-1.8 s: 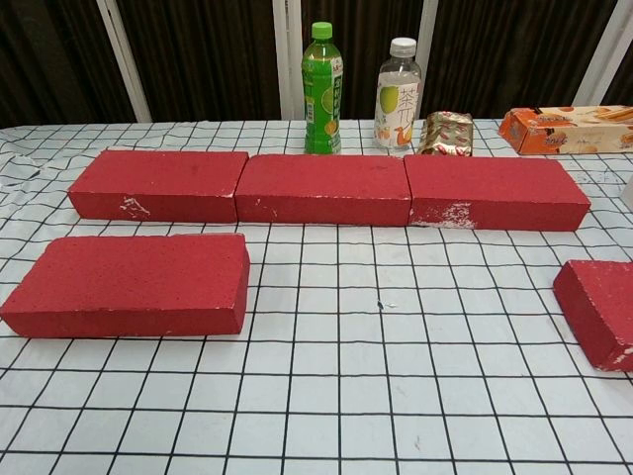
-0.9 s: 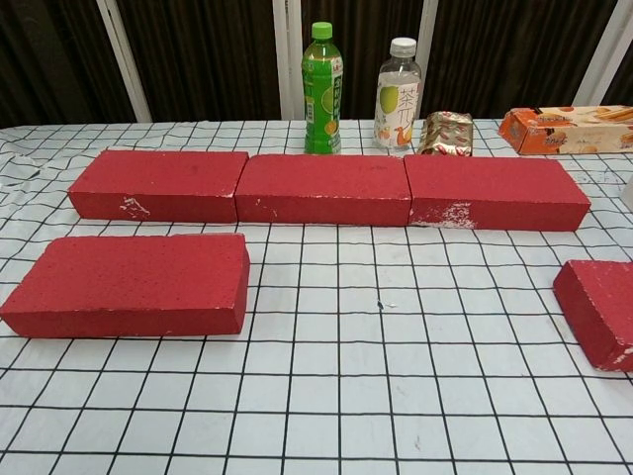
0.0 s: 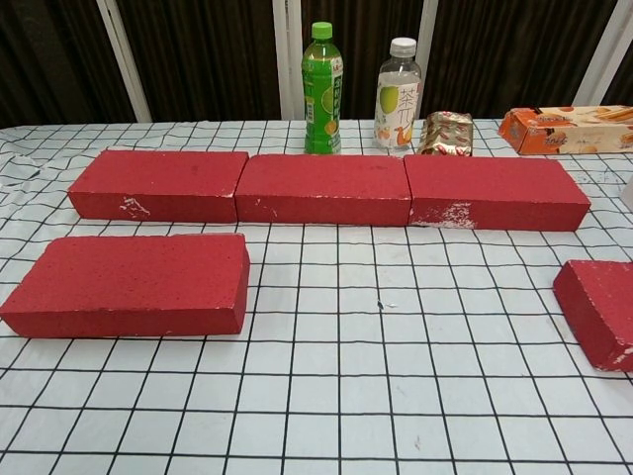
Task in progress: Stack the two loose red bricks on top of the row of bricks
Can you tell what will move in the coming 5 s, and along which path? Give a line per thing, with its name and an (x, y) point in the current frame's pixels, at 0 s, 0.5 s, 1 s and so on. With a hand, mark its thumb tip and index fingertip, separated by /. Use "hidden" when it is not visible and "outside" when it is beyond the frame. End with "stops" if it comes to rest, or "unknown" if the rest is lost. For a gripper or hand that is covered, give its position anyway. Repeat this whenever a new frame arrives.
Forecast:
chipped red brick: (631, 316) (631, 316) (631, 316) (631, 313) (631, 312) (631, 311) (631, 304) (605, 241) (522, 178) (429, 154) (385, 156)
right robot hand: outside (631, 341)/(624, 249) (631, 348)/(624, 256) (631, 346)/(619, 253) (631, 345)/(617, 250) (631, 343)/(623, 259) (631, 335)/(615, 253) (605, 268)/(547, 195) (509, 195)/(459, 138) (408, 164)/(379, 118) (366, 167)/(342, 122)

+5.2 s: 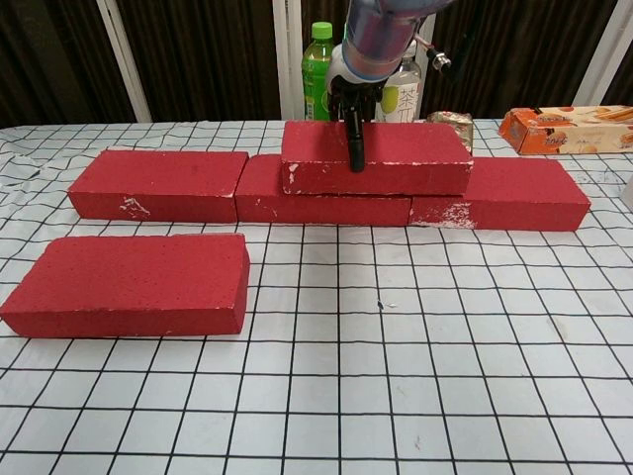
chipped red brick: (376, 157) (386, 150) (395, 148) (402, 151) (404, 156) (402, 157) (405, 159) (406, 160) (403, 160) stops
right robot hand: (357, 169)/(334, 124) (366, 161)/(343, 118) (375, 159)/(352, 117) (381, 162)/(358, 121) (383, 167)/(361, 124) (381, 169)/(361, 125) (384, 170)/(363, 125) (384, 171)/(363, 127) (382, 171)/(361, 126) stops

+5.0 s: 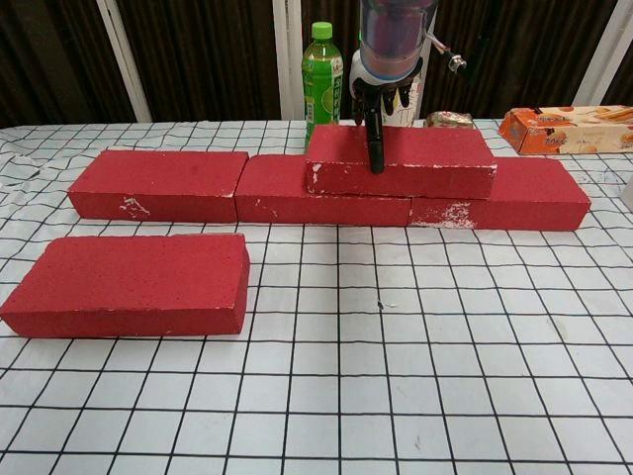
right robot hand: (377, 171)/(357, 124) (362, 153)/(341, 108) (472, 89)/(490, 38) outside outside outside outside outside outside outside outside
left robot hand: outside outside outside outside outside outside outside (13, 281)/(44, 184) (44, 292)/(102, 193) (75, 309)/(143, 210) (96, 317)/(161, 221)

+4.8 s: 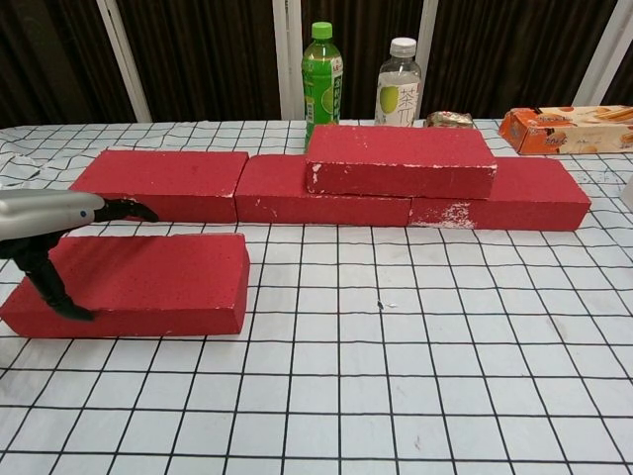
red brick: (133, 285) (135, 283) (137, 281) (135, 281) (130, 266) (145, 185) (165, 133) (181, 136) (194, 144) (203, 146) (208, 149)
left robot hand: (91, 318)/(157, 220) (105, 317)/(167, 222) (116, 317)/(175, 225) (118, 319)/(173, 228) (115, 304)/(168, 217) (122, 214)/(184, 141) (143, 157)/(203, 94) (162, 157)/(216, 100) (177, 165)/(225, 110) (187, 166)/(230, 113) (193, 168)/(236, 115)

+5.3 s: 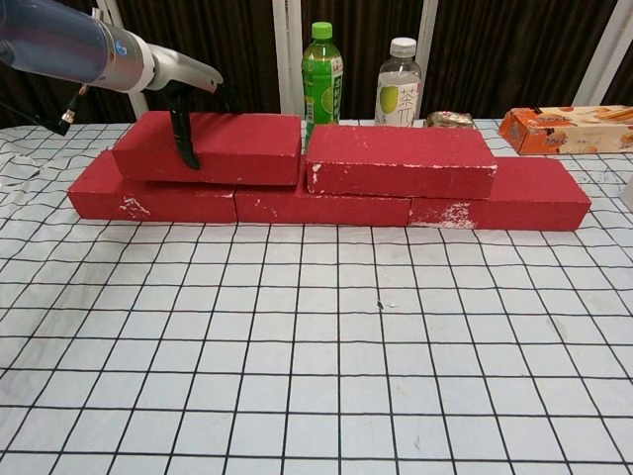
left robot hand: (196, 167)/(238, 115) (199, 169)/(241, 117) (202, 171)/(244, 119) (205, 172)/(246, 120) (205, 176)/(249, 122) (204, 175)/(249, 120) (203, 172)/(247, 116) (199, 161)/(241, 103) (145, 124)/(186, 67) (70, 148)/(96, 106) (92, 175)/(120, 130)

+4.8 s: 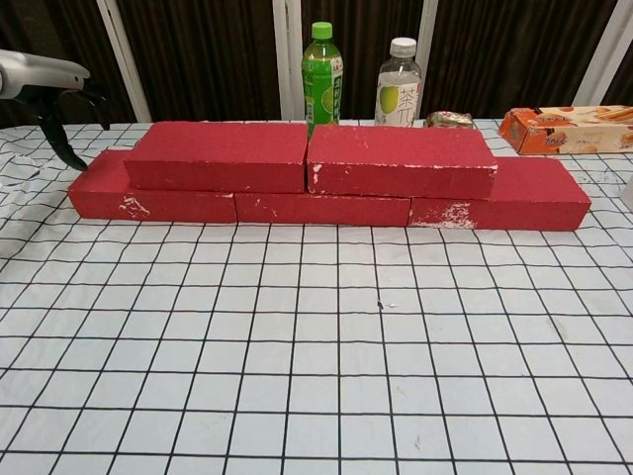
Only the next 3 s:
left robot hand: (84, 169)/(107, 127) (103, 184)/(140, 136) (112, 186)/(147, 135) (110, 181)/(146, 134) outside outside outside

